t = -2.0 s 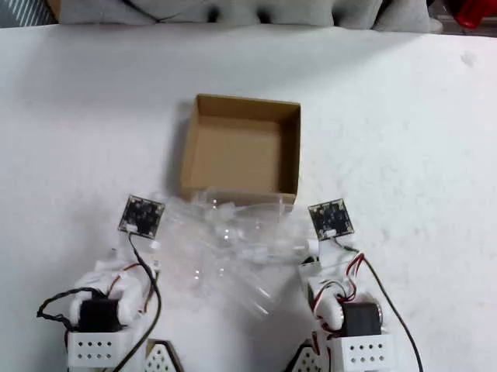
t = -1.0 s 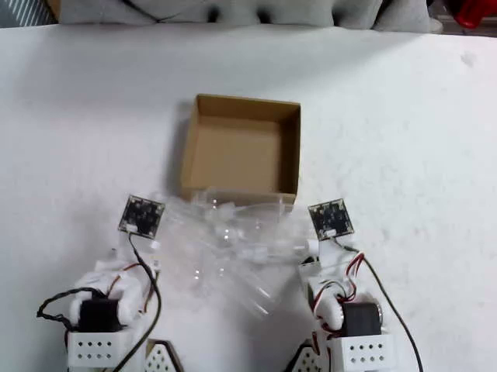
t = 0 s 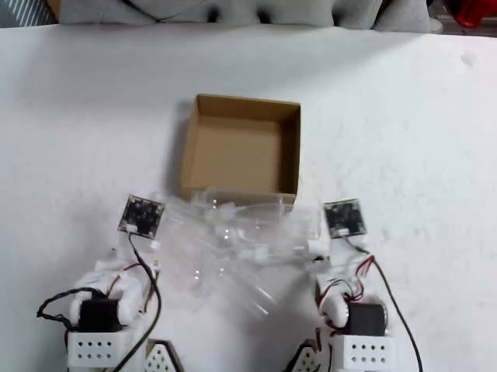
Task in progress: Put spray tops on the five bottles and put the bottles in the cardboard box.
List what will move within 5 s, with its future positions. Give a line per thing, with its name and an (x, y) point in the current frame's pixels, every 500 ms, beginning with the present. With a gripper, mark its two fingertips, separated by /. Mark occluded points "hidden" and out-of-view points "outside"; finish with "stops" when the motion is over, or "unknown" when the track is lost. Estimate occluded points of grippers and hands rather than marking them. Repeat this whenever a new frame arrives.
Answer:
clear plastic bottle: (238, 209) (238, 209) (235, 214) (228, 224) (225, 229) (225, 229) (225, 229) (225, 229) (225, 229) (225, 230) (222, 233)
clear plastic bottle: (237, 283) (238, 284) (234, 290) (228, 299) (225, 303) (225, 303) (225, 303) (225, 303) (225, 304) (223, 309) (218, 326)
clear plastic bottle: (173, 262) (173, 262) (165, 270) (149, 286) (141, 293) (140, 295) stops
clear plastic bottle: (202, 227) (202, 227) (200, 231) (195, 240) (193, 244) (193, 244) (193, 244) (193, 244) (192, 246) (190, 250) (183, 262)
left gripper: (135, 259)/(143, 262) (135, 259)/(143, 262) (132, 251)/(143, 260) (139, 235)/(152, 256) (140, 221)/(154, 248) (126, 202)/(140, 230) (153, 202)/(172, 226) (192, 204)/(232, 209) (190, 212)/(238, 209) (191, 220)/(244, 214) (202, 227)/(247, 231)
right gripper: (315, 260)/(322, 257) (339, 253)/(348, 250) (343, 258)/(351, 254) stops

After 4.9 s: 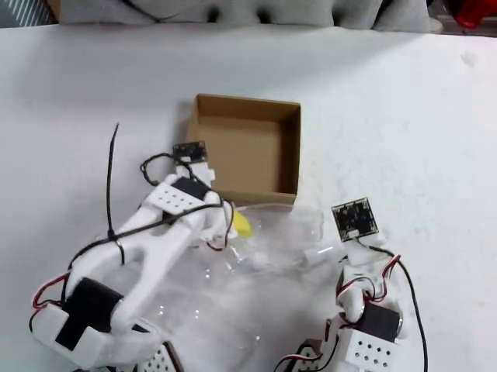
clear plastic bottle: (224, 235) (215, 225) (160, 202) (115, 189) (108, 194) (113, 197) (115, 198) (118, 198) (120, 199) (115, 196) (103, 193)
clear plastic bottle: (184, 262) (177, 262) (183, 252) stops
left gripper: (202, 231)/(250, 235) (201, 212)/(237, 217) (148, 190)/(185, 186) (99, 183)/(135, 172) (92, 188)/(128, 187) (96, 190)/(141, 189) (96, 189)/(143, 187) (95, 189)/(145, 185) (94, 188)/(148, 183) (94, 186)/(138, 182) (86, 186)/(122, 180)
right gripper: (341, 260)/(348, 256) (341, 260)/(348, 256) (341, 260)/(348, 256) (341, 260)/(348, 256) (341, 260)/(348, 256) (341, 260)/(348, 256) (341, 260)/(348, 256) (341, 260)/(348, 256) (341, 260)/(348, 256) (341, 260)/(348, 256) (343, 252)/(362, 246)

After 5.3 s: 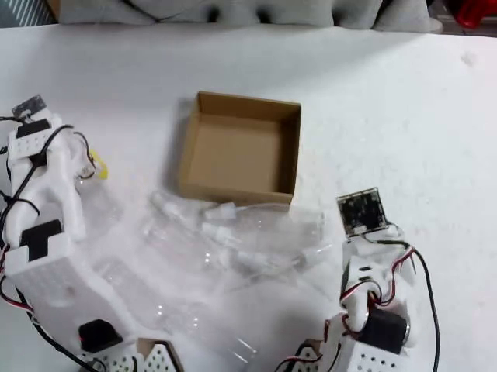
white spray top: (230, 211) hidden hidden hidden hidden hidden hidden hidden hidden hidden (202, 46)
right gripper: (347, 242)/(382, 231) (287, 245)/(311, 224) (242, 251)/(253, 222) (226, 255)/(226, 223) (222, 243)/(220, 214) (221, 228)/(218, 202) (222, 224)/(219, 203) (222, 220)/(219, 204) (209, 185)/(213, 169) (197, 121)/(213, 106) (186, 53)/(214, 37)

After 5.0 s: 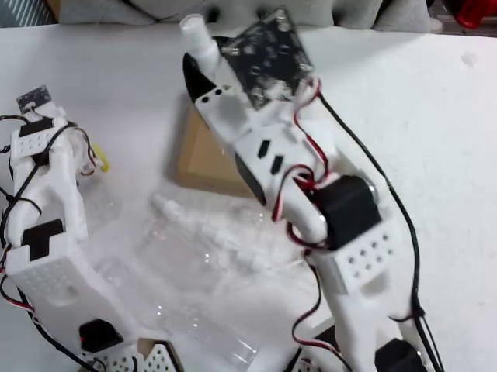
clear plastic bottle: (91, 186) (92, 158) (113, 139) (137, 138) (162, 151) (169, 153) (175, 154) (181, 155) stops
white spray top: (202, 46) (203, 37) (186, 21) (181, 31) (165, 33) (193, 16) (191, 19) (189, 23) (188, 25) (179, 33) (172, 51)
left gripper: (74, 181)/(107, 170) (72, 149)/(107, 138) (92, 126)/(128, 115) (121, 116)/(158, 117) (148, 134)/(189, 142) (152, 133)/(194, 140) (159, 133)/(201, 142) (166, 134)/(207, 143) stops
right gripper: (186, 53)/(214, 37) (184, 39)/(215, 31) (167, 24)/(199, 20) (164, 33)/(193, 24) (148, 40)/(176, 22) (172, 5)/(210, 0) (171, 13)/(207, 5) (169, 21)/(203, 9) (169, 25)/(201, 12) (162, 35)/(191, 22) (157, 57)/(186, 44)

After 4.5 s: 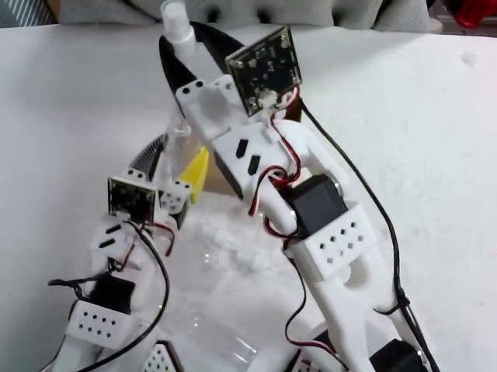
white spray top: (179, 33) (172, 51) (165, 69) (178, 91) (167, 100) (167, 102) (169, 101) (171, 102) stops
right gripper: (162, 35)/(191, 22) (157, 57)/(186, 44) (152, 79)/(180, 67) (164, 103)/(190, 91) (155, 109)/(181, 98) (160, 98)/(185, 89) (161, 76)/(184, 69) (162, 67)/(184, 61) (170, 75)/(191, 70) (192, 94)/(213, 90) (235, 135)/(258, 130)

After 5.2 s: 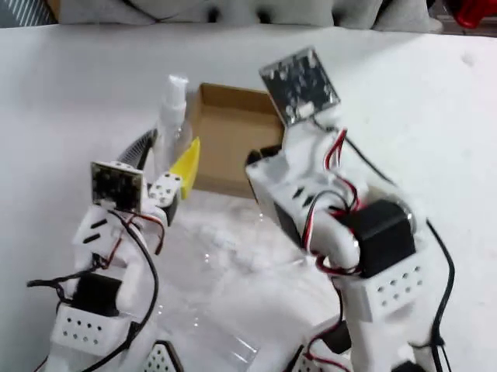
clear plastic bottle: (172, 152) (172, 137) (172, 123) (174, 127) (177, 136) (193, 154) (186, 165) (176, 139) (185, 119) (193, 98) (196, 95)
white spray top: (174, 102) (167, 81) (161, 60) (159, 64) (159, 74) (182, 95) (144, 160) (147, 134) (163, 99) (178, 63) (185, 55)
left gripper: (156, 129)/(198, 138) (154, 113)/(197, 119) (153, 98)/(195, 99) (153, 102)/(197, 103) (155, 111)/(200, 113) (172, 129)/(218, 135) (143, 161)/(203, 164) (138, 137)/(196, 134) (155, 109)/(205, 109) (173, 80)/(214, 84) (180, 74)/(217, 78)
right gripper: (252, 151)/(276, 146) (225, 166)/(240, 161) (198, 180)/(205, 175) (191, 187)/(196, 182) (189, 192)/(193, 187) (185, 200)/(191, 194) (190, 196)/(196, 189) (204, 197)/(210, 193) (229, 181)/(236, 177) (253, 165)/(262, 162) (306, 136)/(315, 136)

